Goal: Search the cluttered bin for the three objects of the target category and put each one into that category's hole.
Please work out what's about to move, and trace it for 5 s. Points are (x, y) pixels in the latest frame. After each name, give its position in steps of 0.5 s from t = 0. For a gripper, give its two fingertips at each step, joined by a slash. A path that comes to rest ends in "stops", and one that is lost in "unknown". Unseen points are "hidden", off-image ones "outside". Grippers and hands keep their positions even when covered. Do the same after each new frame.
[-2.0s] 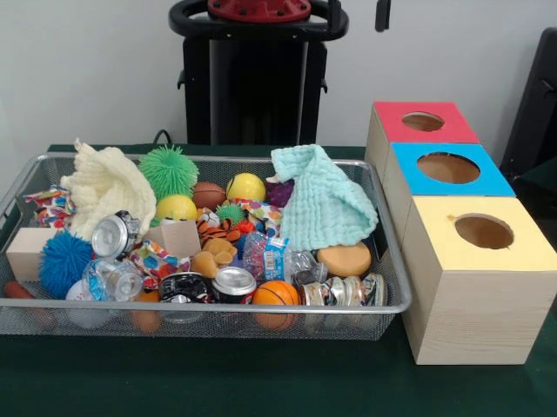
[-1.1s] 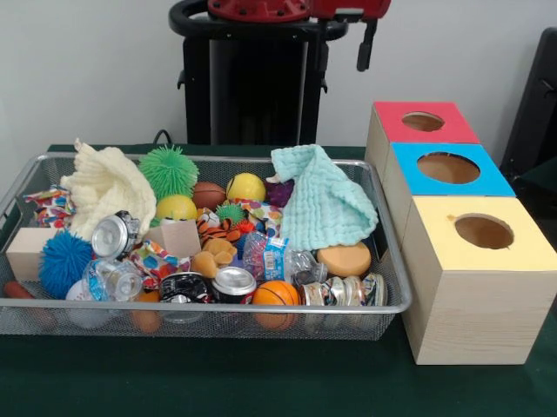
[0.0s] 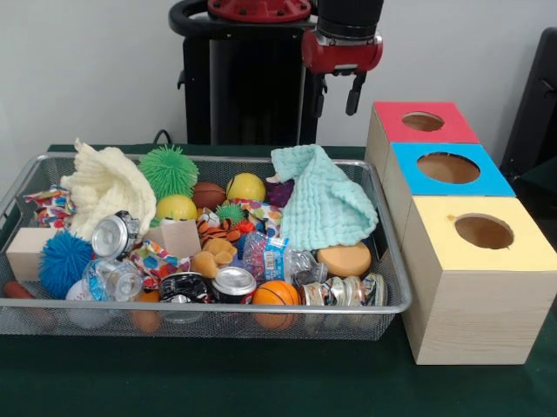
mint green cloth: (324, 202) (324, 202) (324, 202) (324, 202) (328, 200) (321, 200) (312, 201) (313, 203) stops
gripper: (344, 113)/(319, 116) (322, 118)/(296, 120) (309, 141)/(281, 142) (289, 173)/(260, 174) (315, 206)/(289, 207) (317, 225)/(293, 226) (289, 222)/(263, 221) (266, 183)/(239, 181) (285, 172)/(266, 176) (336, 182)/(327, 188) (352, 196)/(347, 202)

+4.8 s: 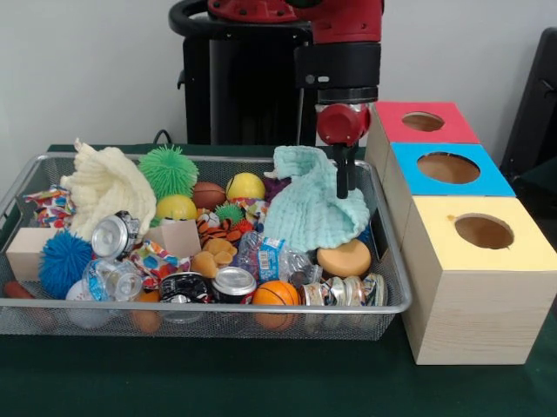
mint green cloth: (316, 202) (316, 202) (321, 201) (328, 200) (324, 201) stops
gripper: (351, 191)/(346, 197) (313, 211)/(302, 219) (290, 221)/(277, 232) (304, 230)/(294, 242) (288, 215)/(274, 226) (259, 196)/(240, 205) (284, 215)/(269, 225) (291, 229)/(277, 239) (283, 238)/(269, 248) (279, 231)/(262, 241) (261, 217)/(241, 225)

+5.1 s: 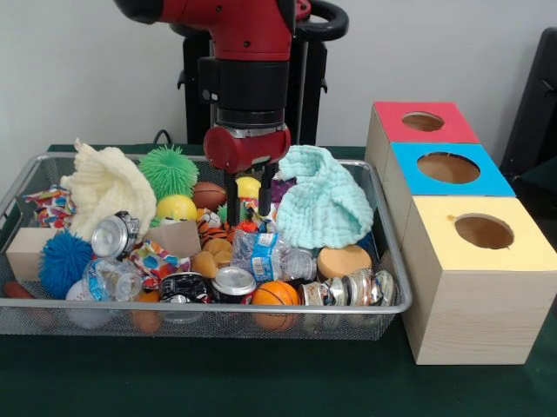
crushed plastic bottle with blue label: (271, 257) (271, 257) (271, 257) (271, 257) (271, 257) (267, 258) (249, 254) (245, 249) (245, 249) (243, 253) (238, 254)
brown plush toy: (213, 258) (213, 258) (213, 258) (213, 258) (213, 258) (211, 256) (200, 250) (197, 248) stops
wooden block: (173, 241) (173, 241) (173, 241) (173, 241) (173, 241) (172, 241) (160, 236) (156, 234) stops
crushed black soda can: (115, 235) (115, 235) (115, 235) (115, 235) (115, 235) (115, 235) (106, 235) (103, 235) stops
silver-topped soda can: (233, 290) (233, 290) (233, 290) (233, 290) (233, 290) (235, 289) (229, 291) (229, 291) (229, 291) (227, 291) (221, 290)
gripper: (260, 216)/(239, 224) (272, 217)/(253, 226) (300, 226)/(296, 235) (319, 224)/(336, 229) (289, 237)/(292, 250) (283, 240)/(279, 254) (263, 237)/(257, 251) (239, 230)/(229, 243) (230, 226)/(220, 239) (238, 237)/(229, 249) (231, 239)/(220, 249)

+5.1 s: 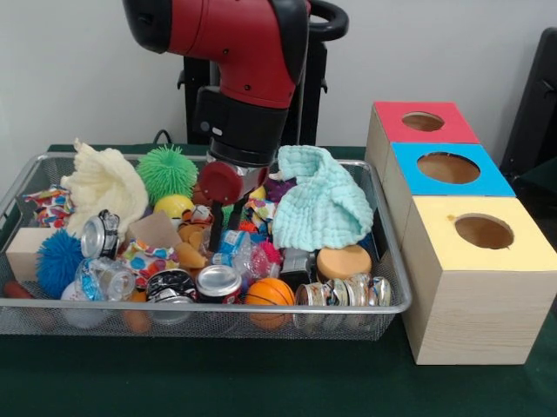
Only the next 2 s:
gripper: (228, 239)/(216, 249) (222, 242)/(209, 250) (223, 246)/(210, 251) (221, 248)/(206, 253) (220, 246)/(205, 250)

